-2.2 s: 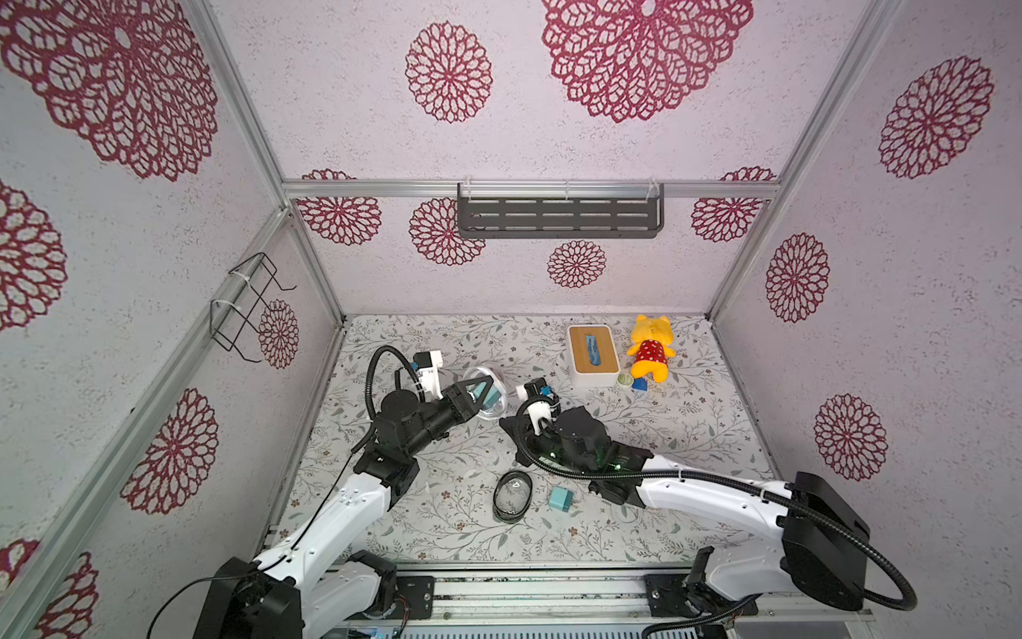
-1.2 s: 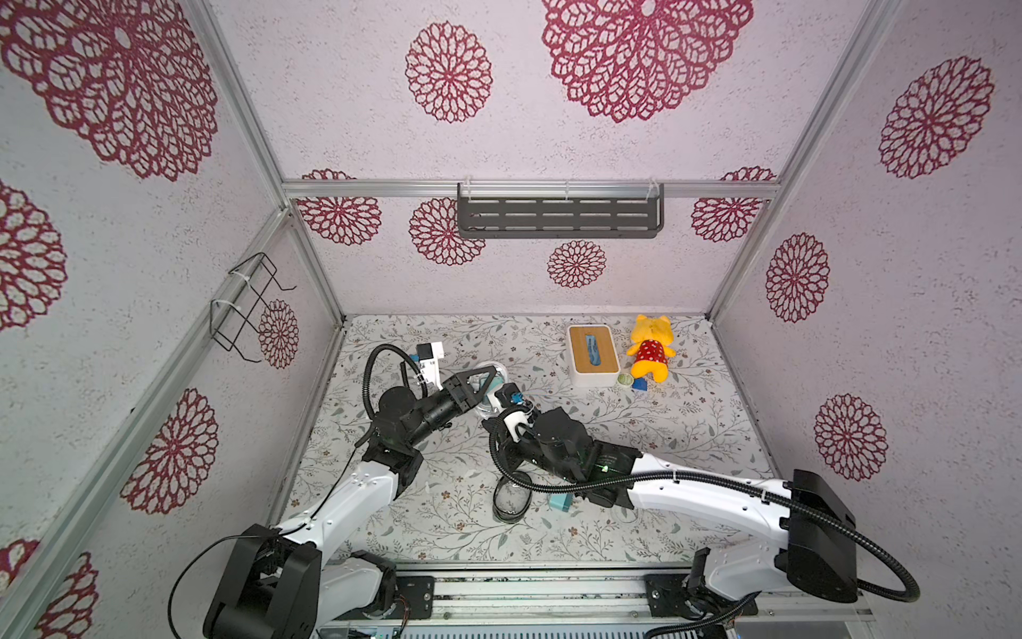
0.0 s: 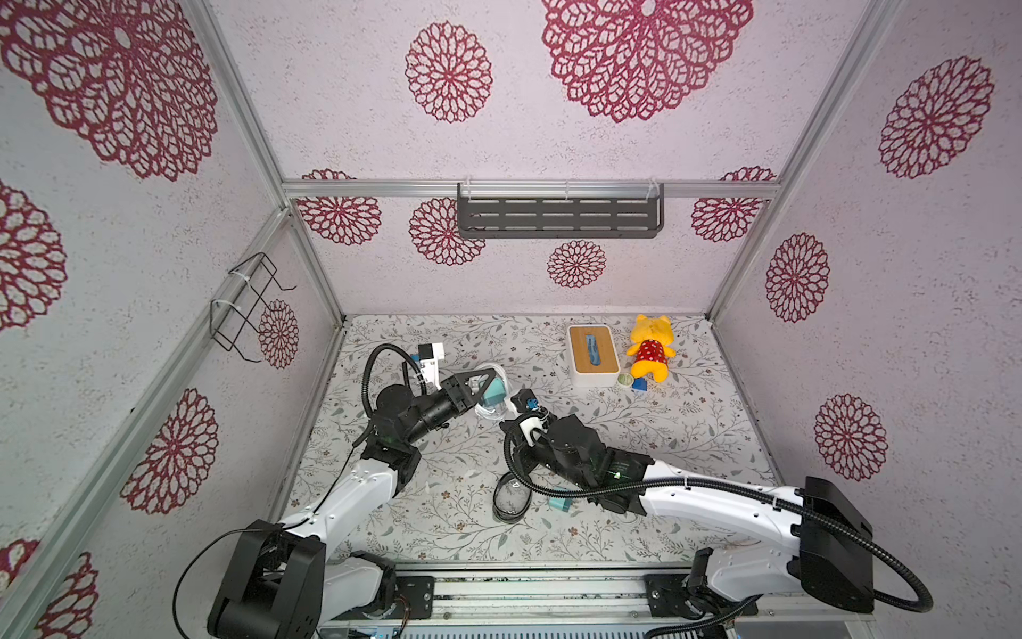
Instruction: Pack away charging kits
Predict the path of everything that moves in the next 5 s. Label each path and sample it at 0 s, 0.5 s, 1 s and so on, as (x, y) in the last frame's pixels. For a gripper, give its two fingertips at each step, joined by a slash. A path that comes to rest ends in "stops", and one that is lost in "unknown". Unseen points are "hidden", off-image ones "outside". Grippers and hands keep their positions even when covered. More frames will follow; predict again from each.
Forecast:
white-rimmed clear pouch with teal charger: (492, 391) (489, 388) (488, 384) (487, 380) (484, 386) (480, 392) (480, 394) (481, 396) (503, 387) (518, 379) (527, 377)
robot's left gripper: (490, 375)/(493, 372) (486, 373)/(489, 372) (491, 378)/(495, 374) (493, 378)/(495, 376) (484, 381)/(486, 378) (483, 388)/(486, 385) (480, 393)/(484, 390) (486, 394)/(491, 392) (505, 395)/(511, 392) (528, 377)/(540, 375) (528, 370)/(543, 367)
robot's right gripper: (502, 424)/(503, 423) (496, 419)/(497, 418) (493, 418)/(494, 417) (487, 418)/(488, 417) (494, 418)/(495, 417) (502, 406)/(503, 405) (499, 395)/(500, 394) (501, 385)/(502, 384) (524, 386)/(525, 386) (531, 368)/(532, 368) (532, 377)/(533, 378)

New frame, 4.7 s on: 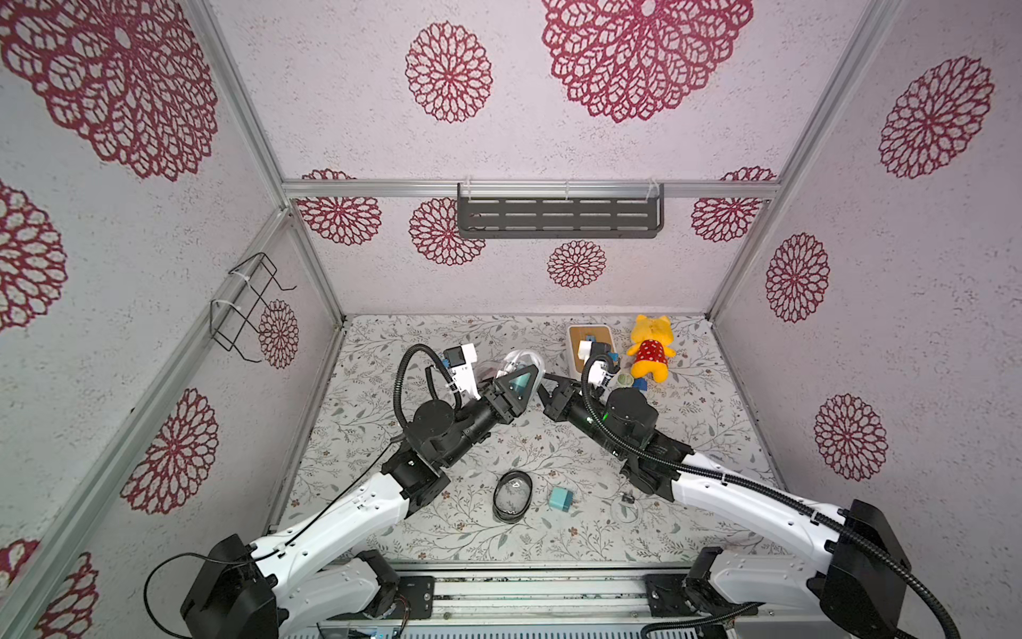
white-rimmed clear pouch with teal charger: (521, 379) (526, 378) (524, 381) (521, 394) (517, 414) (515, 419) (513, 424) (511, 428) hidden hidden hidden
robot's left gripper: (524, 372)/(537, 369) (528, 368)/(541, 366) (527, 369)/(536, 367) (523, 393)/(534, 391) (515, 412)/(527, 412) (518, 426)/(530, 426) (516, 434)/(529, 435) (514, 436)/(527, 436) (513, 442)/(526, 443) (453, 430)/(462, 423) (435, 421)/(440, 411)
robot's right gripper: (530, 375)/(531, 375) (533, 379)/(533, 379) (535, 382)/(536, 382) (541, 394)/(542, 393) (535, 413)/(536, 412) (537, 415)/(538, 414) (531, 415)/(532, 414) (526, 411)/(527, 409) (522, 417)/(523, 415) (538, 386)/(563, 364) (548, 374)/(585, 359)

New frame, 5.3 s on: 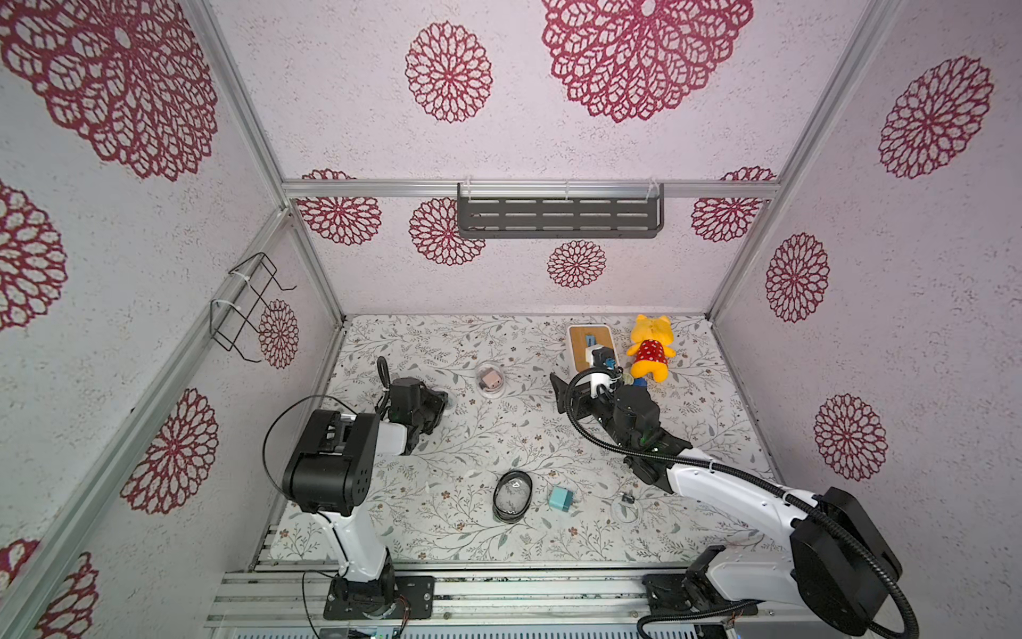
black-rimmed clear pouch: (513, 495) (513, 495) (513, 495) hidden hidden hidden hidden (498, 500) (495, 501) stops
robot's left gripper: (442, 405)/(445, 395) (417, 437)/(434, 403) (407, 456)/(434, 422) (467, 476)/(511, 465) (520, 485)/(559, 489) (512, 495)/(544, 500) (517, 498)/(525, 499) (508, 493)/(509, 493) (483, 496)/(517, 494) (484, 496)/(512, 495) (482, 497)/(503, 496)
robot's right gripper: (552, 376)/(590, 363) (563, 375)/(600, 369) (598, 384)/(629, 393) (609, 418)/(643, 430) (632, 422)/(670, 439) (644, 419)/(681, 438) (643, 419)/(679, 439) stops

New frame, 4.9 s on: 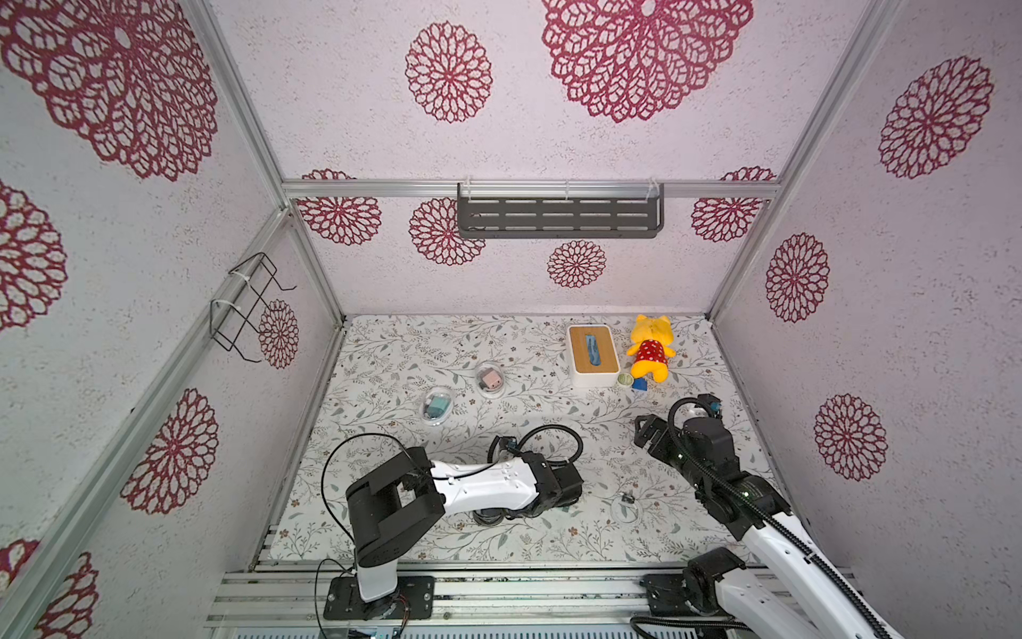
black-rimmed clear pouch: (490, 502) (477, 506) (472, 510) (469, 510) (465, 511) hidden hidden hidden hidden hidden hidden
robot's left gripper: (480, 497)/(505, 496) (490, 496)/(492, 496) (467, 500)/(494, 496) (471, 499)/(477, 498) (476, 498)/(477, 497) (490, 494)/(491, 494) (493, 493)/(494, 493) (494, 493)/(495, 493) (498, 491)/(499, 491) (499, 492)/(500, 491) (514, 487)/(515, 486)
robot's right gripper: (637, 420)/(673, 439) (631, 428)/(659, 443) (613, 466)/(640, 477) (615, 478)/(645, 488) (624, 481)/(655, 494) (625, 497)/(649, 506) (618, 504)/(635, 511) (588, 508)/(603, 514) (596, 504)/(614, 509) (599, 504)/(603, 505) (596, 482)/(601, 483)

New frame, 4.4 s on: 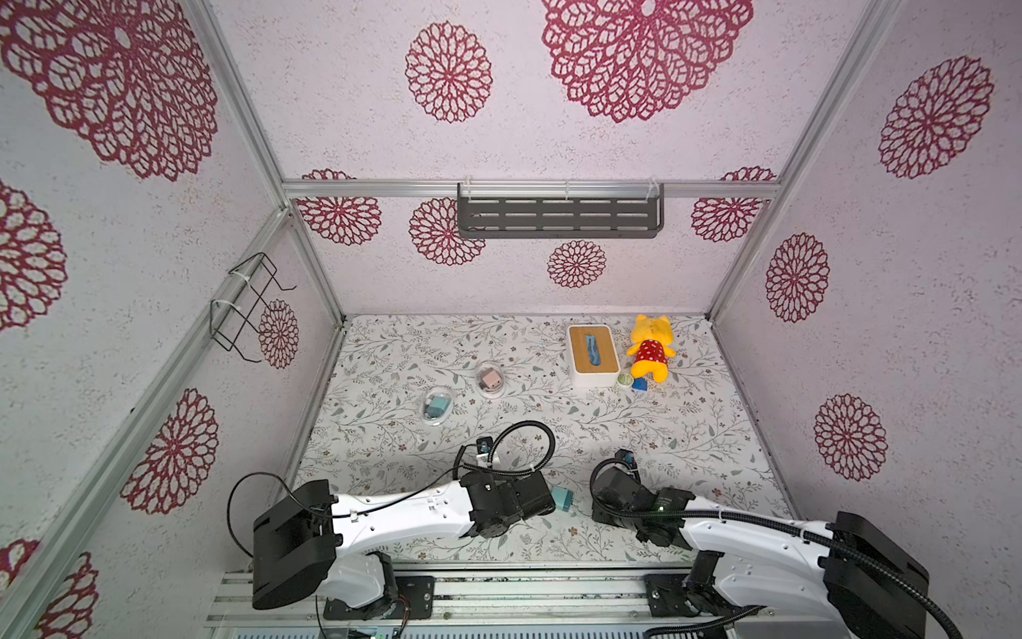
robot's left gripper: (497, 492)/(498, 491) (511, 489)/(512, 488) (532, 474)/(533, 474) (529, 470)/(530, 470) (533, 470)/(534, 469) (542, 469)/(543, 468) (544, 470)/(545, 469) (540, 473)/(541, 472) (537, 472)/(537, 472) (528, 474)/(529, 473) (520, 475)/(521, 474)
robot's right gripper: (596, 503)/(604, 505) (602, 491)/(607, 492) (574, 483)/(578, 483) (569, 474)/(573, 475) (567, 473)/(571, 474) (553, 472)/(558, 473) (547, 475)/(552, 476) (538, 477)/(548, 479) (542, 471)/(568, 474) (543, 479)/(575, 478) (544, 497)/(571, 495)

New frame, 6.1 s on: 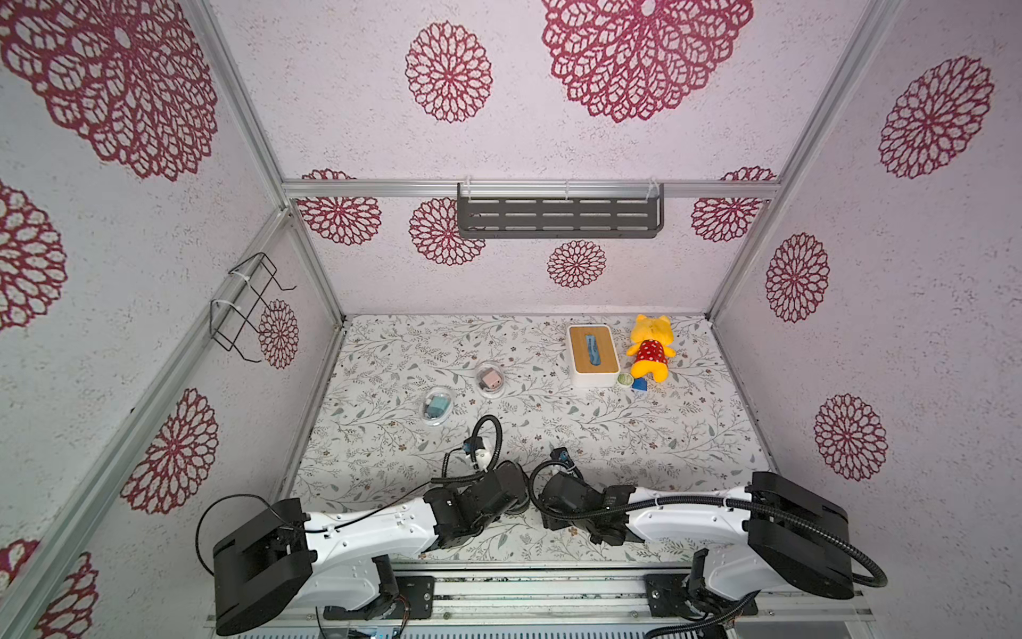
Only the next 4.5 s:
black-rimmed clear pouch: (516, 492) (516, 492) (538, 486) (562, 483) (558, 475) (550, 459) stops
robot's left gripper: (516, 476)/(517, 476) (517, 476)/(518, 476) (548, 459)/(549, 459) (573, 463)/(573, 463) (579, 460)/(579, 459) (521, 444)/(540, 431) (510, 440)/(529, 428) (528, 438)/(543, 429) (543, 444)/(557, 436) (545, 446)/(558, 437)
robot's right gripper: (539, 504)/(565, 498) (546, 500)/(563, 497) (551, 482)/(567, 481) (569, 482)/(584, 483) (568, 480)/(583, 480) (558, 471)/(573, 472) (554, 465)/(569, 467) (555, 460)/(570, 462) stops

